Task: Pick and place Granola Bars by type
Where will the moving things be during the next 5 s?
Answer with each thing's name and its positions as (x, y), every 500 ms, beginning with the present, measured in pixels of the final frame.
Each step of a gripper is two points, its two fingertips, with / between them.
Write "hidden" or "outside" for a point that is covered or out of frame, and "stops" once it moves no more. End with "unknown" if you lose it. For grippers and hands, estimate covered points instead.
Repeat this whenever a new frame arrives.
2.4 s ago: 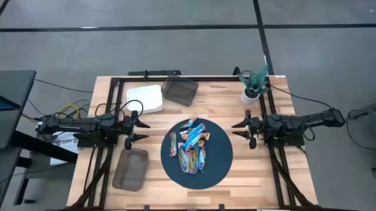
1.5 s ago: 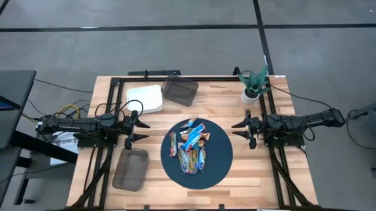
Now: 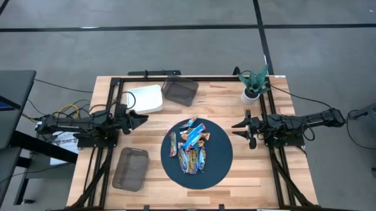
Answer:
red and blue granola bar: (173, 144) (173, 144) (173, 144) (174, 144) (174, 145) (166, 148) (150, 155) (134, 162) (129, 169) (141, 172) (141, 172)
robot's left gripper: (149, 116)/(148, 119) (161, 119)/(165, 122) (168, 138)/(173, 140) (171, 139)/(177, 141) (171, 140)/(177, 143) (173, 142)/(176, 143) (171, 139)/(172, 140) (141, 158)/(142, 159) (131, 161)/(132, 163) (142, 154)/(146, 158) (178, 143)/(181, 146)
robot's right gripper: (232, 132)/(231, 127) (232, 131)/(231, 127) (240, 114)/(238, 113) (234, 119)/(233, 118) (229, 127)/(230, 124) (223, 130)/(224, 126) stops

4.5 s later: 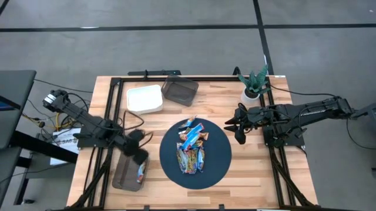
red and blue granola bar: (190, 141) (190, 141) (190, 141) (190, 141) (190, 141) (192, 139) (180, 134) (153, 149) (137, 162) (133, 165) (133, 166)
robot's left gripper: (142, 154)/(146, 158) (178, 143)/(181, 146) (188, 144)/(192, 149) (187, 136)/(191, 142) (186, 138)/(190, 144) (190, 136)/(192, 140) (180, 140)/(181, 141) (147, 153)/(148, 154) (120, 162)/(122, 164) (118, 159)/(122, 166) (164, 139)/(169, 143)

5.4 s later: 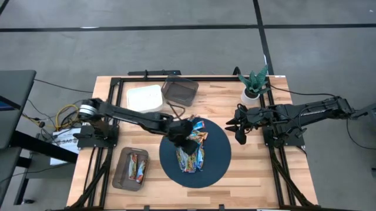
red and blue granola bar: (188, 159) (187, 160) (187, 160) (187, 160) (186, 160) (186, 161) (186, 161) (187, 162) (187, 162) (173, 164) (155, 166)
robot's left gripper: (189, 148)/(194, 151) (187, 157)/(192, 160) (190, 160)/(195, 162) (192, 158)/(196, 160) (185, 156)/(188, 158) (184, 155)/(191, 157) (181, 153)/(188, 155) (184, 156)/(190, 158) (184, 157)/(189, 159) (186, 157)/(189, 158) (176, 158)/(178, 159)

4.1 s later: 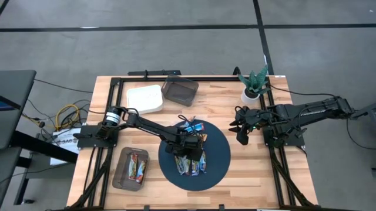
red and blue granola bar: (187, 162) (169, 164) (151, 166) (133, 168) (130, 167) (128, 166) stops
robot's left gripper: (185, 158)/(189, 159) (187, 157)/(189, 157) (168, 158)/(170, 159) (134, 159)/(137, 159) (132, 163)/(135, 164) (136, 161)/(142, 163) (177, 130)/(181, 132) (193, 124)/(196, 127) (192, 125)/(194, 129) (191, 127)/(193, 131) (188, 127)/(190, 133)
robot's right gripper: (229, 130)/(230, 125) (229, 130)/(230, 125) (229, 130)/(230, 125) (227, 134)/(226, 129) stops

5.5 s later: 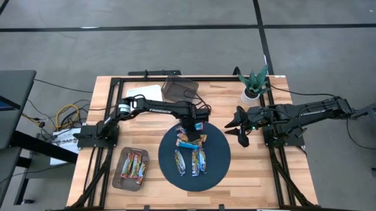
red and blue granola bar: (192, 128) (186, 123) (169, 136) (148, 152) (136, 166) (137, 173) stops
robot's left gripper: (187, 128)/(189, 131) (185, 123)/(186, 124) (177, 137)/(178, 139) (153, 153)/(155, 155) (136, 165)/(138, 166) (129, 167)/(133, 168) (160, 150)/(165, 151) (170, 126)/(175, 128) (171, 113)/(174, 115) (160, 100)/(163, 104) (155, 119)/(156, 124)
robot's right gripper: (225, 132)/(225, 128) (225, 133)/(225, 128) (226, 133)/(226, 128) (226, 133)/(226, 128) (227, 133)/(226, 129) (226, 133)/(226, 128) (226, 133)/(226, 128) (220, 136)/(220, 130) (207, 136)/(209, 128) (200, 140)/(201, 133) (199, 137)/(199, 133)

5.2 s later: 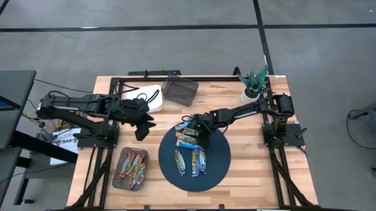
orange granola bar: (194, 134) (188, 115) (184, 76) (183, 89) (184, 96) (184, 96) (184, 96) (184, 96) hidden hidden (184, 96)
blue and orange granola bar: (184, 124) (184, 124) (184, 124) (184, 124) (184, 124) (184, 124) (184, 124) hidden hidden (170, 89) (175, 81)
robot's right gripper: (199, 135)/(199, 133) (189, 117)/(189, 116) (186, 81)/(187, 80) (186, 85)/(189, 82) (192, 111)/(193, 104) (188, 122)/(186, 115) (188, 125)/(186, 119) (188, 124)/(186, 118) (187, 121)/(187, 119) (177, 111)/(177, 110) (184, 83)/(185, 82)

